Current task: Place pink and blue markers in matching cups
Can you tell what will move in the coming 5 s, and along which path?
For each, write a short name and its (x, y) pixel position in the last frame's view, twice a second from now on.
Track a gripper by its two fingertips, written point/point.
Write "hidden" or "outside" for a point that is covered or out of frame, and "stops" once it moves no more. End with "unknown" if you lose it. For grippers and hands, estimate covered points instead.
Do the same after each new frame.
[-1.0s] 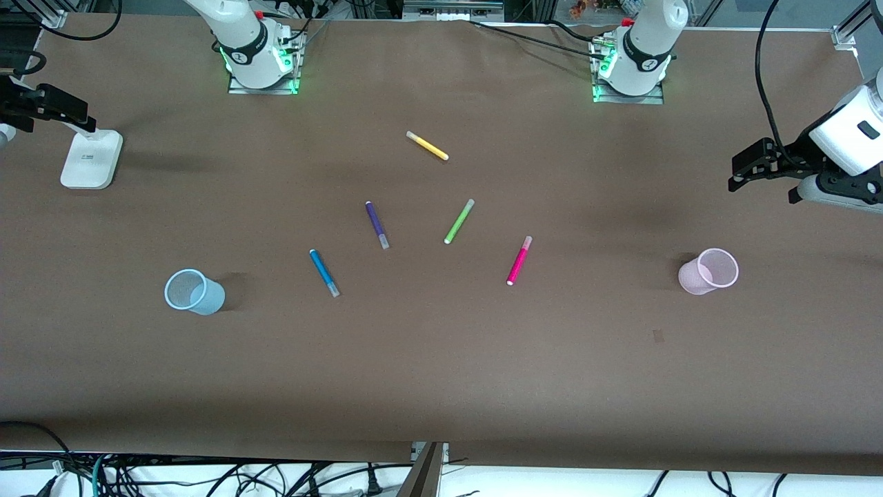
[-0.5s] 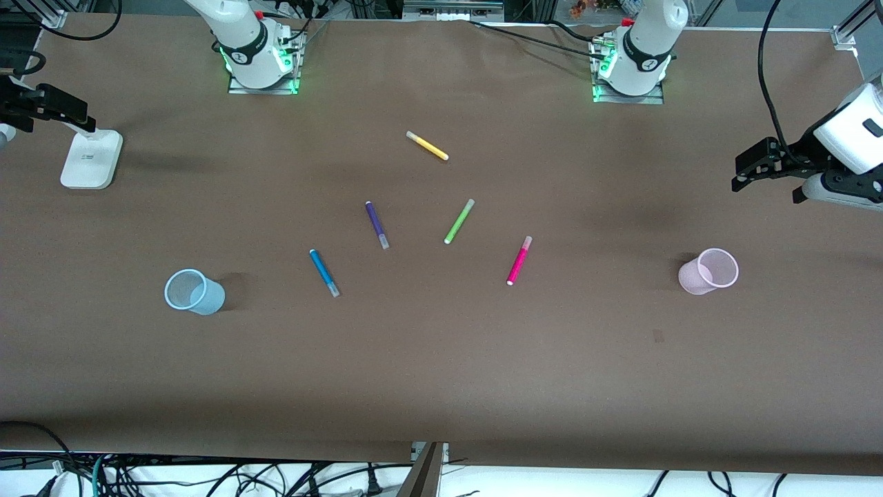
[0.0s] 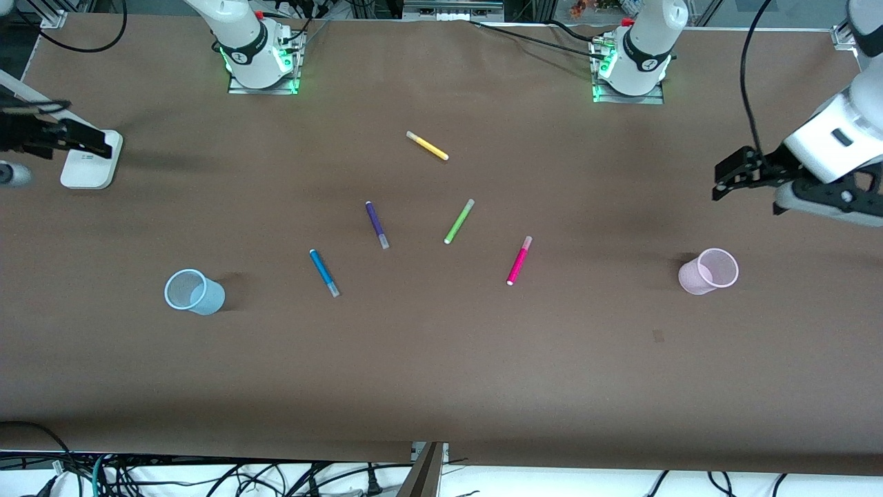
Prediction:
blue marker: (324, 272) (324, 272) (324, 272) (324, 272) (324, 272) (326, 275) hidden hidden hidden hidden (192, 295)
pink marker: (519, 261) (519, 261) (519, 261) (519, 261) (519, 261) (522, 263) (531, 264) (599, 260) hidden hidden hidden
robot's left gripper: (716, 195)/(772, 208) (609, 255)/(656, 270) (531, 274)/(568, 291) (514, 253)/(546, 270) (512, 241)/(543, 258) (521, 248)/(533, 254) (534, 249)/(540, 251) (613, 234)/(620, 238) (735, 237)/(742, 243) (788, 238)/(794, 245) (769, 242)/(774, 249)
robot's right gripper: (53, 153)/(107, 153) (118, 201)/(164, 197) (221, 249)/(262, 238) (264, 280)/(302, 265) (290, 292)/(325, 276) (306, 293)/(339, 276) (311, 293)/(340, 278) (324, 288)/(330, 285) (290, 292)/(296, 288) (219, 298)/(225, 292) (205, 305)/(209, 298)

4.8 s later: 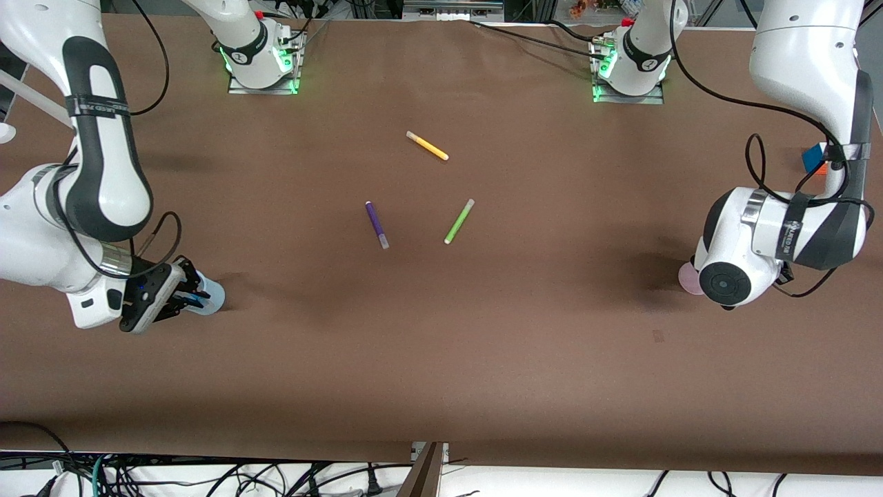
robot's left gripper: (773, 242)/(778, 248) (763, 246)/(768, 253) (746, 245)/(765, 268) (718, 252)/(760, 281) (701, 248)/(752, 269) (723, 224)/(781, 238) (717, 195)/(773, 208) (720, 191)/(774, 206) stops
robot's right gripper: (201, 304)/(206, 297) (206, 307)/(210, 300) (203, 306)/(206, 299) (200, 298)/(202, 291) (200, 300)/(204, 288) (175, 314)/(190, 274) (136, 289)/(156, 252) (93, 239)/(134, 218) (85, 165)/(135, 159) (62, 131)/(117, 127) (56, 129)/(112, 125)

